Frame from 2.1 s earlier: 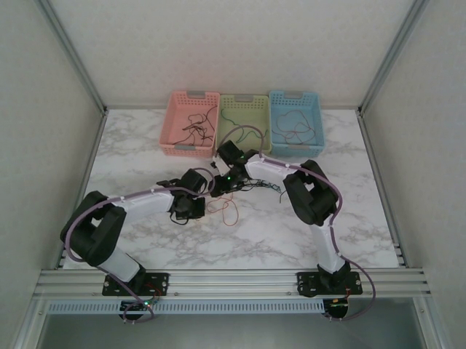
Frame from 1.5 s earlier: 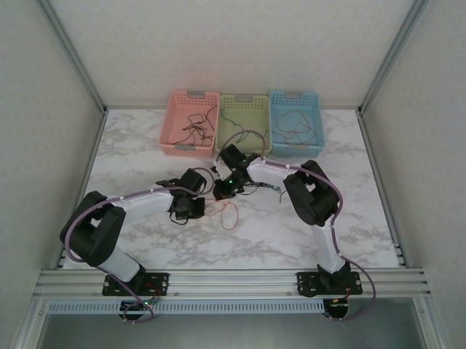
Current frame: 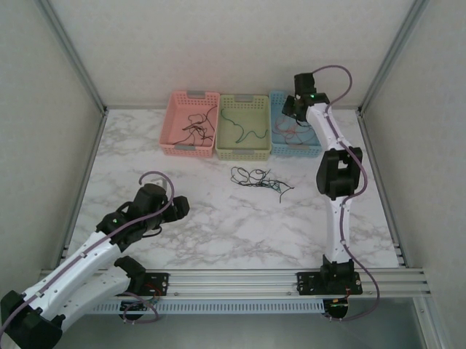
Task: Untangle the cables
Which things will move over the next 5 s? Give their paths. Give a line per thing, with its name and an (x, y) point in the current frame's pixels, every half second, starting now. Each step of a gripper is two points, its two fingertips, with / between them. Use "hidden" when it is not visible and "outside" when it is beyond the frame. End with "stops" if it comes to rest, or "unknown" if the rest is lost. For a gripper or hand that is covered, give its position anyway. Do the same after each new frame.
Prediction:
long black cable: (251, 177) (251, 177) (251, 177) (249, 178) (236, 181) (229, 185) (224, 189) (219, 193) (218, 193) (215, 191) (201, 191)
long black cable: (254, 179) (254, 179) (254, 179) (252, 179) (238, 182) (231, 187) (226, 193) (221, 198) (220, 199) (220, 194) (210, 196)
green cable: (267, 182) (267, 182) (267, 182) (264, 182) (245, 181) (236, 181) (230, 182) (224, 182) (223, 182) (235, 181) (257, 179)
short black cable: (277, 187) (277, 187) (276, 187) (273, 187) (253, 185) (244, 184) (239, 185) (234, 185) (233, 185) (244, 181) (268, 177)
robot's left gripper: (163, 205)/(183, 200) (164, 205)/(183, 200) (166, 205)/(184, 200) (166, 206)/(183, 201) (172, 203)/(187, 199) (183, 200)/(199, 196) (197, 198)/(212, 195) (209, 191)/(218, 190) (215, 191)/(215, 191) (197, 187)/(197, 187) (165, 193)/(166, 193)
robot's right gripper: (288, 108)/(296, 112) (293, 125)/(306, 131) (285, 175)/(297, 179) (280, 185)/(284, 187) (265, 183)/(266, 184) (238, 188)/(238, 188) (235, 186)/(235, 186) (235, 186)/(235, 186) (235, 186)/(235, 186) (252, 175)/(252, 175) (282, 177)/(282, 177)

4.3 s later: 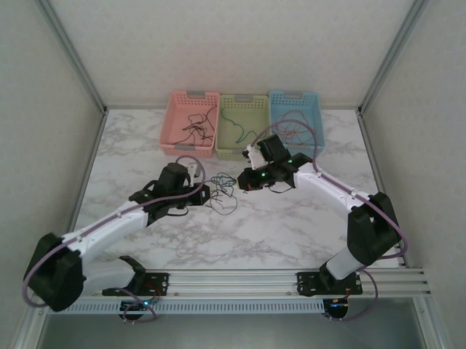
long black cable: (220, 190) (204, 193) (196, 186) (187, 179) (182, 168) (189, 138) (197, 115) (197, 124) stops
long black cable: (222, 196) (217, 190) (197, 208) (176, 226) (160, 240) stops
green cable: (224, 182) (257, 179) (258, 179) (259, 178) (260, 178) (258, 179) (257, 180) (255, 181) (245, 178) (235, 176) (227, 174)
short black cable: (233, 183) (267, 177) (268, 177) (269, 178) (270, 178) (269, 178) (268, 178) (266, 179) (256, 176) (247, 174) (238, 173)
robot's left gripper: (209, 189)/(210, 189) (174, 192)/(175, 192) (156, 194)/(156, 194) (113, 186)/(113, 186) (154, 178)/(154, 178) (179, 146)/(179, 146) (183, 108)/(183, 108) (176, 121)/(192, 117) (191, 153)/(207, 152) (210, 185)/(222, 188) (220, 180)/(230, 184)
robot's right gripper: (238, 185)/(238, 185) (278, 178)/(278, 178) (283, 177)/(284, 177) (289, 178)/(289, 178) (280, 178)/(281, 178) (278, 180)/(279, 180) (278, 179)/(278, 179) (276, 180)/(277, 180) (267, 176)/(268, 176) (250, 171)/(251, 171) (245, 173)/(245, 173)

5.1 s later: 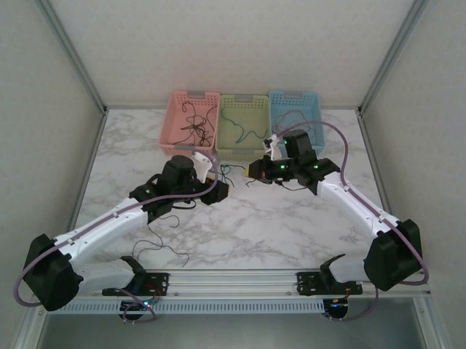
green cable: (225, 174) (224, 174) (226, 174) (232, 177) (223, 163) (245, 127) (245, 125) (245, 129) stops
short black cable: (237, 172) (237, 172) (246, 172) (267, 169) (288, 164) (286, 168) (282, 170) (275, 169) (249, 162) (211, 130) (192, 123)
robot's left gripper: (221, 180)/(230, 184) (226, 182)/(226, 183) (217, 185)/(217, 185) (210, 188)/(210, 188) (206, 189)/(206, 189) (241, 134)/(241, 134) (243, 127)/(247, 127) (230, 126)/(244, 127) (182, 155)/(199, 155) (138, 186)/(157, 182) (135, 193)/(155, 189)
robot's right gripper: (245, 173)/(245, 174) (245, 174)/(245, 175) (258, 167)/(259, 167) (282, 162)/(282, 162) (307, 161)/(307, 161) (303, 166)/(303, 166) (300, 167)/(301, 168) (294, 167)/(295, 167) (260, 159)/(261, 159) (215, 119)/(216, 119) (203, 115)/(203, 116)

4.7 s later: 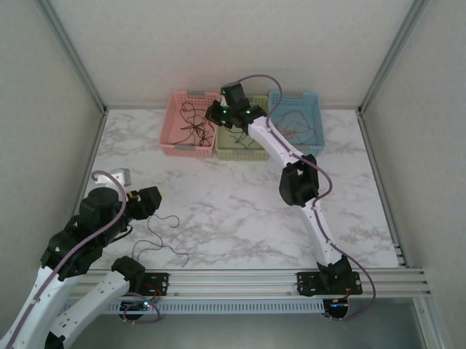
long black cable: (160, 240) (160, 240) (160, 240) (160, 240) (160, 240) (161, 241) (163, 242) (177, 208) (177, 146) (174, 104) (179, 95)
short black cable: (196, 118) (190, 126) (187, 132) stops
robot's left gripper: (134, 190)/(154, 186) (134, 193)/(155, 188) (140, 204)/(159, 195) (148, 227)/(166, 216) (144, 234)/(161, 222) (147, 238)/(164, 226) (163, 228)/(163, 227) (177, 181)/(177, 181) (175, 95)/(175, 95) (173, 57)/(173, 57) (178, 51)/(178, 51)
robot's right gripper: (206, 114)/(206, 114) (201, 113)/(202, 114) (192, 116)/(203, 120) (207, 110)/(218, 112) (218, 127)/(230, 128) (218, 129)/(231, 130) (220, 132)/(232, 133) (227, 134)/(240, 135) (247, 139)/(259, 141) (249, 140)/(261, 142) (249, 143)/(260, 145)

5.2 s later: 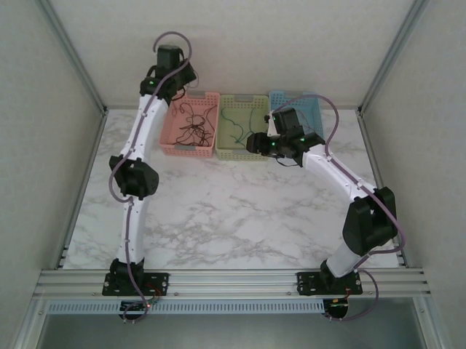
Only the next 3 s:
long black cable: (183, 99) (194, 119) (197, 124) stops
robot's left gripper: (186, 68)/(186, 68) (178, 108)/(189, 104) (109, 152)/(136, 137) (124, 186)/(148, 181) (134, 170)/(158, 168) (130, 168)/(156, 164) (131, 168)/(156, 164)
robot's right gripper: (248, 144)/(260, 147) (248, 145)/(259, 147) (284, 159)/(303, 161) (318, 175)/(336, 179) (312, 172)/(331, 175) (308, 169)/(333, 173) (307, 168)/(331, 171)

